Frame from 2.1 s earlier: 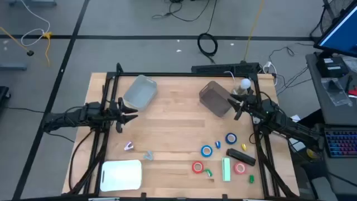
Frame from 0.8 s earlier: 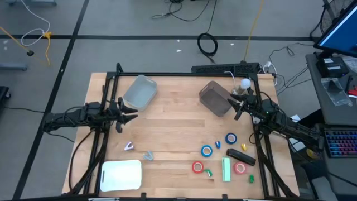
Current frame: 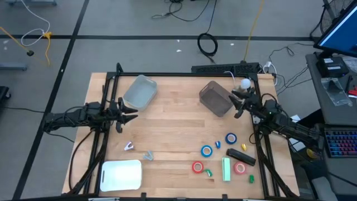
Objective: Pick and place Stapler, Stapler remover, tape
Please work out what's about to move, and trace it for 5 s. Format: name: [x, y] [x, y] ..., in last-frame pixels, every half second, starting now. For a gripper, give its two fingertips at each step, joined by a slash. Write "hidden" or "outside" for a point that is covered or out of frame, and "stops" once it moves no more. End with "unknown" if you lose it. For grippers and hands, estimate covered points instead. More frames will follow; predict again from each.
robot's left gripper: [138, 112]/[138, 116] [138, 111]/[138, 115] [138, 110]/[138, 114] [137, 108]/[137, 112] [135, 105]/[134, 109] stops
robot's right gripper: [228, 96]/[231, 92] [231, 95]/[231, 92] [232, 102]/[230, 98] [223, 127]/[222, 123] [243, 139]/[245, 136] [248, 154]/[250, 150] [252, 156]/[254, 151] [250, 157]/[254, 151] [250, 159]/[254, 150] [250, 162]/[254, 153] [252, 165]/[256, 157]

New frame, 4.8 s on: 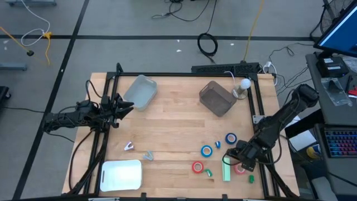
black stapler: [241, 157] [241, 157] [241, 157] [241, 157] [237, 156] [221, 146] [205, 135] [192, 123] [183, 114] [187, 115] [191, 117]
robot's left gripper: [134, 104]/[134, 108] [134, 104]/[134, 108] [134, 104]/[134, 108] [134, 104]/[134, 108] [134, 104]/[134, 108] [133, 101]/[131, 104] [139, 103]/[138, 106] [148, 108]/[147, 111] [161, 105]/[161, 110] [175, 110]/[175, 115] [182, 109]/[182, 114]
robot's right gripper: [249, 165]/[253, 156] [251, 166]/[255, 158] [252, 164]/[255, 158] [255, 166]/[258, 162] [251, 170]/[253, 166] [239, 163]/[241, 160] [215, 145]/[217, 140] [196, 123]/[197, 118] [192, 118]/[192, 113] [201, 119]/[201, 114] [204, 123]/[205, 118]

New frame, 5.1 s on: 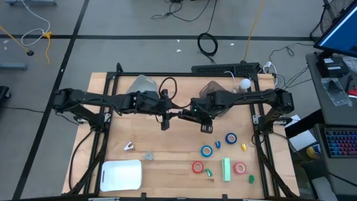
robot's left gripper: [181, 108]/[182, 113] [181, 108]/[181, 115] [184, 110]/[184, 118] [184, 110]/[184, 118] [186, 110]/[186, 119] [186, 110]/[186, 119] [188, 108]/[188, 116] [187, 108]/[187, 116] [186, 111]/[187, 119] [187, 112]/[187, 118] [186, 114]/[186, 119]

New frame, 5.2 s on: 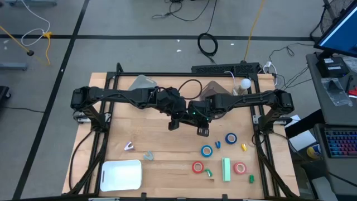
black stapler: [187, 119] [181, 119] [169, 108] [150, 87] [141, 84] [139, 84] [139, 86] [139, 89] [138, 91] stops
robot's left gripper: [186, 114]/[186, 119] [183, 115]/[183, 119] [172, 105]/[173, 109] [149, 83]/[153, 87] [137, 81]/[141, 83] [135, 84]/[139, 86] [137, 85]/[141, 87] [136, 88]/[139, 90] [134, 88]/[137, 90] [135, 88]/[139, 90] [135, 88]/[140, 91]
robot's right gripper: [199, 126]/[200, 121] [198, 126]/[199, 120] [202, 127]/[203, 121] [208, 121]/[209, 115] [220, 123]/[221, 117] [221, 122]/[222, 117] [229, 119]/[229, 114] stops

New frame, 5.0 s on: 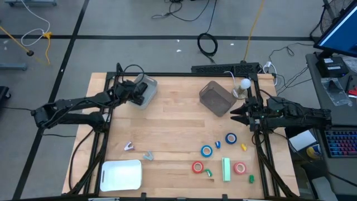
robot's left gripper: [135, 88]/[140, 91] [141, 78]/[145, 81] [155, 101]/[156, 103] [156, 107]/[156, 108] [156, 105]/[156, 107] [152, 114]/[152, 116] [148, 118]/[148, 120] [148, 123]/[148, 124] stops
robot's right gripper: [230, 118]/[230, 113] [230, 117]/[230, 113] [230, 117]/[230, 113] [230, 117]/[230, 113] [229, 117]/[228, 112] [223, 132]/[222, 127] [222, 146]/[221, 141] [221, 163]/[223, 157] [227, 166]/[232, 163] [233, 176]/[239, 174] [228, 177]/[233, 175]

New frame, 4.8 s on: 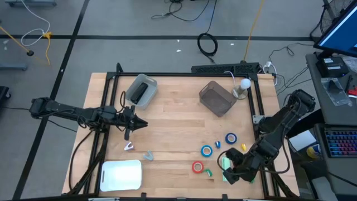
robot's right gripper: [228, 179]/[233, 176] [229, 181]/[235, 180] [230, 178]/[236, 178] [227, 173]/[233, 173] [226, 175]/[233, 174] [223, 178]/[233, 175] [223, 170]/[232, 170] [222, 173]/[233, 172] [223, 170]/[234, 170] [222, 171]/[233, 171] [219, 174]/[229, 174]

